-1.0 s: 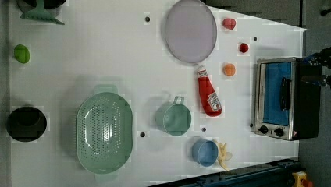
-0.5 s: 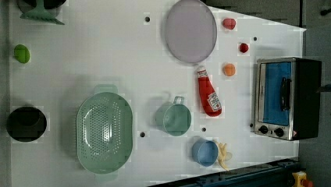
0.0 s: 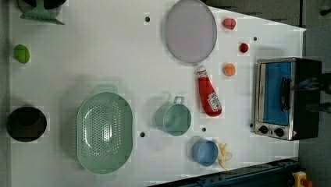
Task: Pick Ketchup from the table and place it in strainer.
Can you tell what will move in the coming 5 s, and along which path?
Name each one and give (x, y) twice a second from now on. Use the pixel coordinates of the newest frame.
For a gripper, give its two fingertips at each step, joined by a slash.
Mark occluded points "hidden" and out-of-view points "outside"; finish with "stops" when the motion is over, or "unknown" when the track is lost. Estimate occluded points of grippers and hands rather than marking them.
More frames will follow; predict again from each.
red ketchup bottle: (208, 93) (208, 93) (208, 93) (208, 92) (208, 92) (218, 91) (264, 78) (243, 77) (146, 117) (101, 132) (101, 134)
black robot gripper: (294, 87)/(306, 107) (242, 99)/(260, 104) (224, 103)/(241, 102) (214, 102)/(231, 101) (204, 101)/(220, 100) (211, 102)/(226, 100) (253, 92)/(273, 94) (228, 93)/(251, 96) (133, 133)/(155, 134) (98, 143)/(115, 141) (155, 120)/(173, 124)

